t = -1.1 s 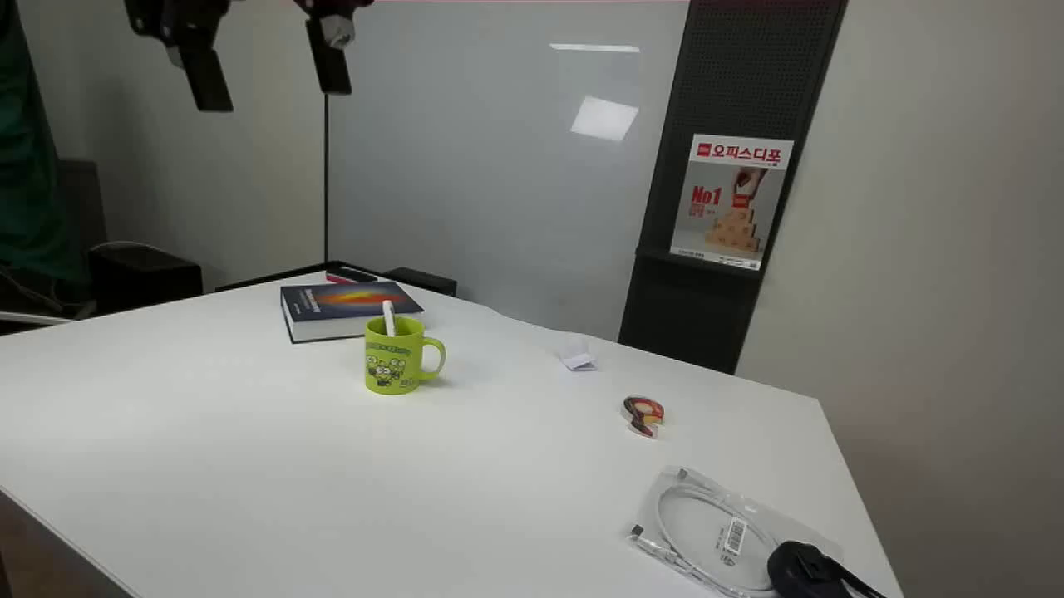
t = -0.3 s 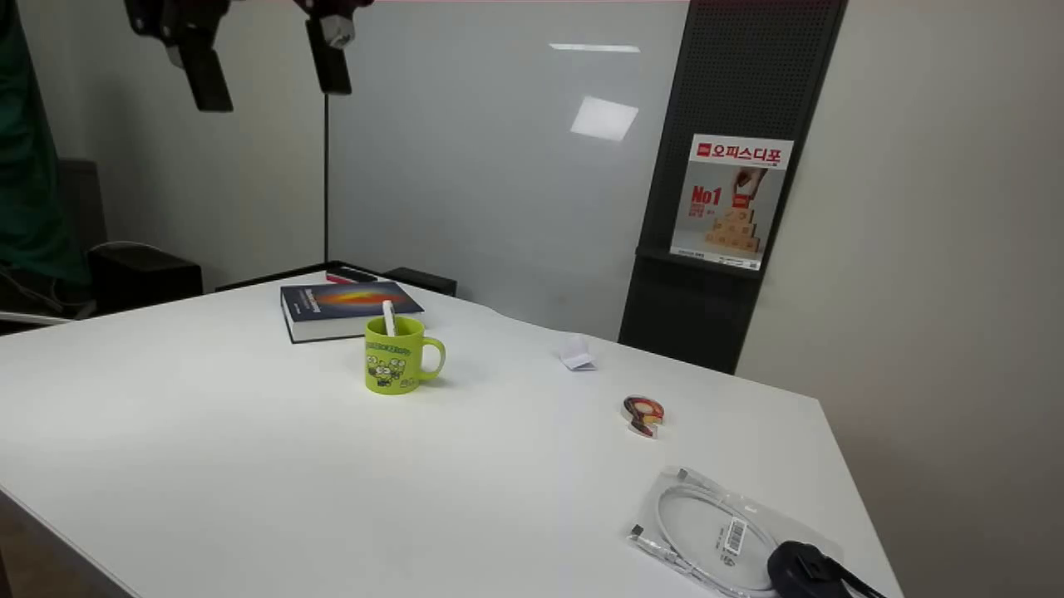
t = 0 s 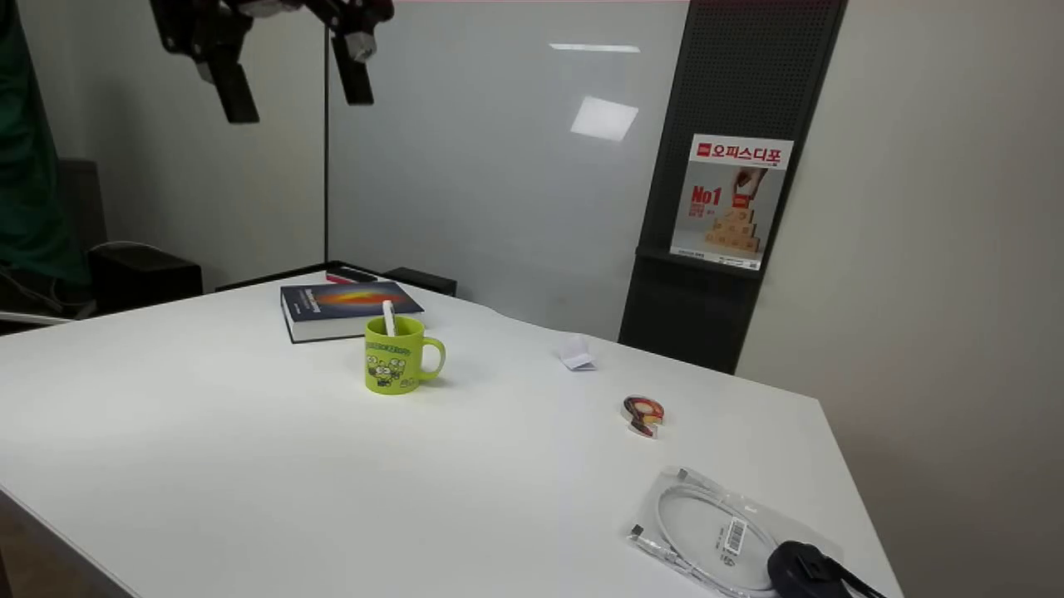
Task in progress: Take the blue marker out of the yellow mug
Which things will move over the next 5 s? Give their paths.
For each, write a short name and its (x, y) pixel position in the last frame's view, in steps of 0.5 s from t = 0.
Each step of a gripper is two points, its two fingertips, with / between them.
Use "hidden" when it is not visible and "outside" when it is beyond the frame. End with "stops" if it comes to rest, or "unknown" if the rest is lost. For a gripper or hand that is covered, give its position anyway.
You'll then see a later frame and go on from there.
white marker with blue cap: (392, 342) (392, 342) (392, 342) (392, 342) (392, 342) (392, 342) (392, 342) (392, 342) (391, 339) (386, 329) (392, 319)
gripper: (360, 99)/(252, 117) (432, 192)/(345, 204) (444, 231)/(379, 239) (420, 250)/(364, 252) (426, 260)/(369, 263) (420, 292)/(366, 294) (422, 296)/(372, 299) (418, 303)/(380, 304) (396, 312)/(383, 312) (388, 307)/(377, 307) (417, 273)/(407, 273)

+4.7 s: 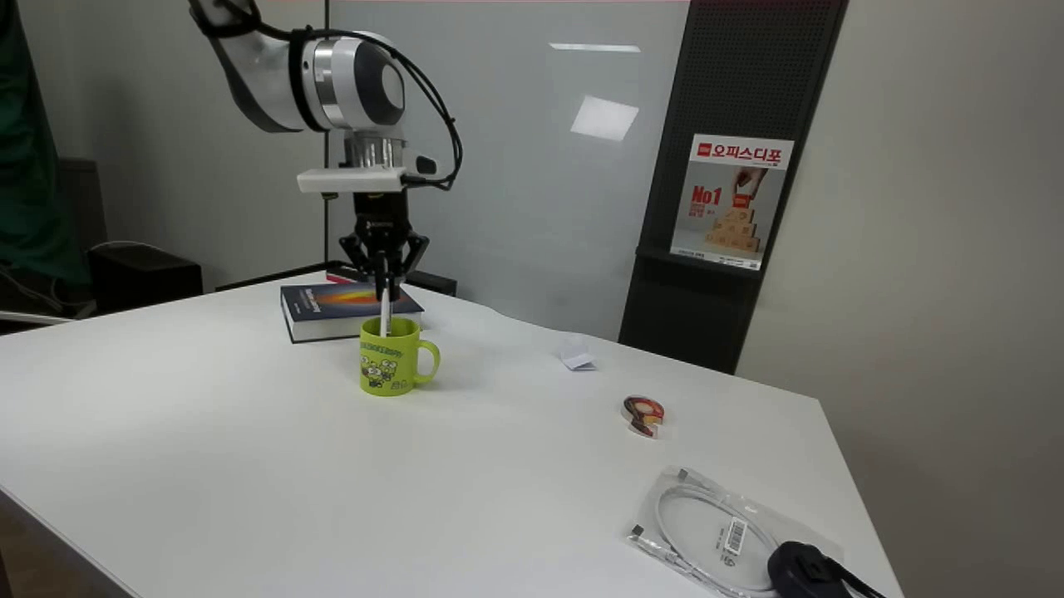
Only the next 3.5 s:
white marker with blue cap: (384, 326) (396, 315) (409, 305) (414, 321) (418, 359) (425, 380) (425, 393) (422, 414)
gripper: (393, 301)/(382, 300) (426, 257)/(415, 257) (439, 247)/(428, 245) (443, 300)/(432, 295) (447, 338)/(438, 333) (460, 361)/(452, 354) (459, 373)/(451, 366) (481, 371)/(453, 348)

